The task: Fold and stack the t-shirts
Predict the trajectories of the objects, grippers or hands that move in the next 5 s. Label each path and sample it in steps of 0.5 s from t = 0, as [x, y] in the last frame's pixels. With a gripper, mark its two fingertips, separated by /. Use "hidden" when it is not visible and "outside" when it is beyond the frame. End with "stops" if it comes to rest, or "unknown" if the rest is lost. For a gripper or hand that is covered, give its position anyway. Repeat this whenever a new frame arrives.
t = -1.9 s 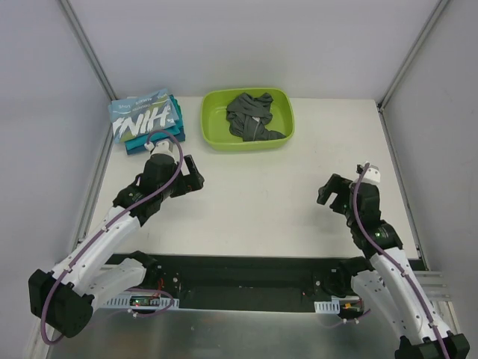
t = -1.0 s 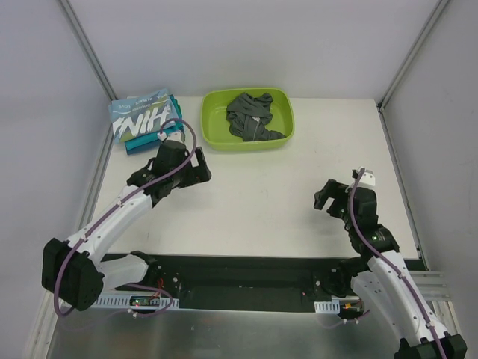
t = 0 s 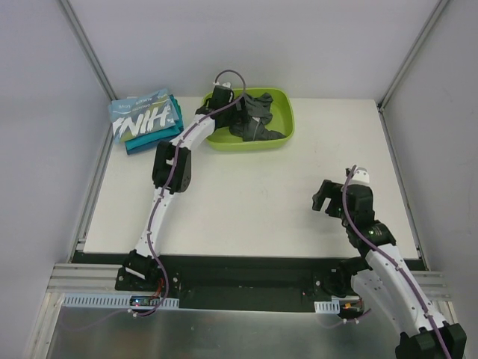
dark grey t-shirt: [252, 118] [255, 118] [256, 118] [260, 115] [265, 107] [259, 161] [255, 179] [255, 181] [256, 181] [267, 183] [278, 188]
robot's left gripper: [231, 124]/[251, 119] [239, 124]/[252, 118] [247, 122]/[248, 122] [256, 108]/[257, 108] [264, 74]/[264, 75] [258, 128]/[266, 132] [198, 182]/[224, 185] [182, 195]/[207, 191] [177, 196]/[202, 189] [184, 198]/[208, 194] [203, 189]/[226, 187]
robot's right gripper: [315, 196]/[339, 201] [315, 197]/[339, 202] [317, 197]/[341, 202] [317, 197]/[342, 202] [319, 193]/[344, 199] [324, 197]/[349, 204] [314, 202]/[339, 206] [258, 208]/[281, 200] [257, 210]/[262, 209] [286, 179]/[286, 179] [333, 198]/[333, 198]

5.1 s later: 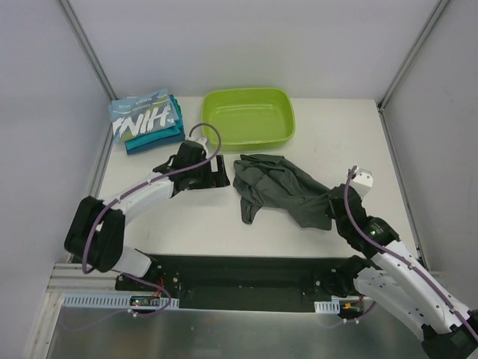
dark grey t-shirt: [280, 189] [281, 190] [282, 190] [269, 161] [255, 154] [275, 140] [249, 184] [252, 183] stops
robot's left gripper: [206, 184]/[229, 182] [234, 164]/[247, 163] [237, 165]/[238, 165] [185, 103]/[186, 103] [171, 80]/[172, 80] [173, 126]/[174, 126] [180, 207]/[182, 206] [186, 193]/[195, 189] [170, 199]/[194, 188] [161, 220]/[174, 211] [166, 215]/[177, 207]
robot's right gripper: [334, 200]/[334, 200] [337, 204]/[337, 204] [335, 202]/[335, 202] [332, 126]/[332, 126] [327, 103]/[327, 103] [342, 142]/[342, 142] [321, 215]/[321, 215] [322, 196]/[324, 196] [317, 189]/[341, 197] [319, 198]/[343, 207] [318, 201]/[342, 210]

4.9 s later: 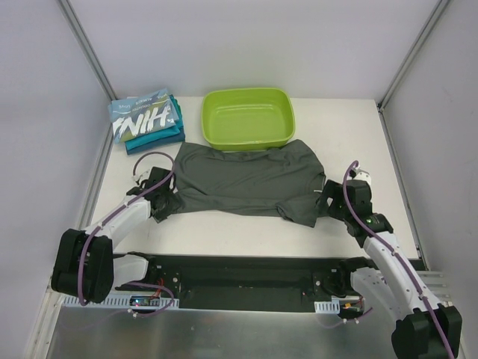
dark grey t-shirt: [252, 182] [252, 182] [252, 182] [252, 182] [252, 182] [252, 182] [268, 174] [279, 169] [280, 186] [258, 213] [257, 219]
robot's left gripper: [166, 215]/[176, 208] [174, 207]/[178, 204] [178, 209]/[179, 209] [179, 207]/[179, 206] [179, 207]/[179, 206] [179, 207]/[179, 206] [180, 164]/[181, 163] [150, 121]/[151, 121] [122, 123]/[122, 123] [181, 137]/[181, 136] [193, 156]/[194, 156]
robot's right gripper: [318, 201]/[342, 210] [318, 202]/[342, 211] [310, 210]/[334, 217] [306, 218]/[321, 221] [307, 222]/[317, 224] [312, 221]/[312, 221] [338, 163]/[338, 163] [404, 117]/[404, 117] [477, 131]/[477, 131] [350, 130]/[350, 130] [326, 154]/[326, 154]

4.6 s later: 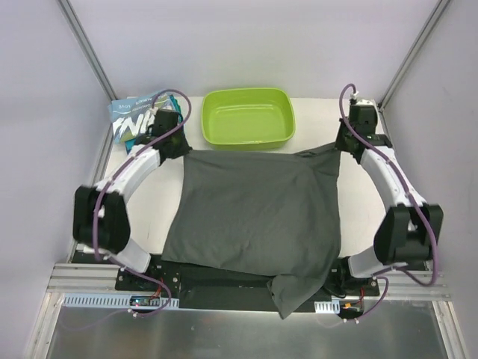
dark grey t-shirt: [257, 217] [256, 219] [256, 222] [255, 224] [255, 225] [255, 225] [255, 223] [257, 213] [258, 201] stops
robot's left gripper: [187, 150]/[187, 150] [194, 154]/[195, 154] [191, 162]/[192, 161] [188, 176]/[189, 176] [173, 190]/[194, 183] [188, 167]/[210, 158] [193, 174]/[214, 165] [191, 171]/[210, 160] [189, 165]/[209, 153] [180, 176]/[199, 166] [186, 181]/[193, 177]
robot's right gripper: [341, 143]/[341, 143] [326, 153]/[326, 153] [333, 172]/[333, 172] [332, 202]/[332, 202] [319, 215]/[338, 225] [313, 184]/[335, 193] [308, 182]/[329, 191] [311, 169]/[332, 178] [310, 153]/[330, 160] [317, 169]/[340, 177] [310, 179]/[331, 187]

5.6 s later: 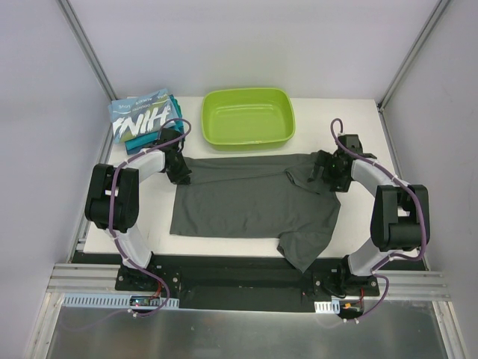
robot's left gripper: [189, 182]/[190, 182] [189, 180]/[190, 179] [189, 178]/[190, 178] [189, 174]/[190, 174] [189, 174]/[190, 173] [189, 174]/[190, 173] [188, 171]/[189, 171] [186, 166]/[187, 166] [183, 170]/[185, 169] [166, 182]/[189, 172] [160, 233]/[183, 218]
robot's right gripper: [310, 180]/[330, 188] [308, 181]/[327, 189] [305, 183]/[321, 191] [310, 184]/[319, 188] [310, 183]/[319, 187] [311, 180]/[316, 182] [318, 183]/[318, 183] [321, 183]/[321, 183] [320, 198]/[320, 199] [312, 190]/[333, 199] [297, 221]/[323, 220]

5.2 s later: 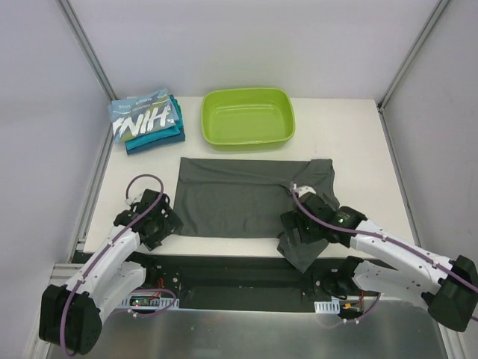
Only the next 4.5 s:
dark grey t-shirt: [258, 203] [258, 203] [258, 203] [258, 203] [258, 199] [257, 194] [256, 190] stops
robot's left gripper: [161, 242]/[179, 227] [173, 230]/[176, 228] [177, 225]/[178, 225] [177, 225]/[177, 225] [177, 216]/[177, 216] [175, 200]/[176, 199] [175, 187]/[176, 186] [178, 184]/[178, 184] [165, 187]/[187, 173] [192, 178]/[215, 169]
robot's right gripper: [289, 240]/[313, 232] [285, 257]/[307, 244] [293, 270]/[304, 261] [301, 266]/[301, 266] [305, 237]/[305, 237] [319, 204]/[319, 204] [320, 184]/[320, 184] [316, 171]/[316, 171] [308, 164]/[331, 158] [292, 187]/[315, 191]

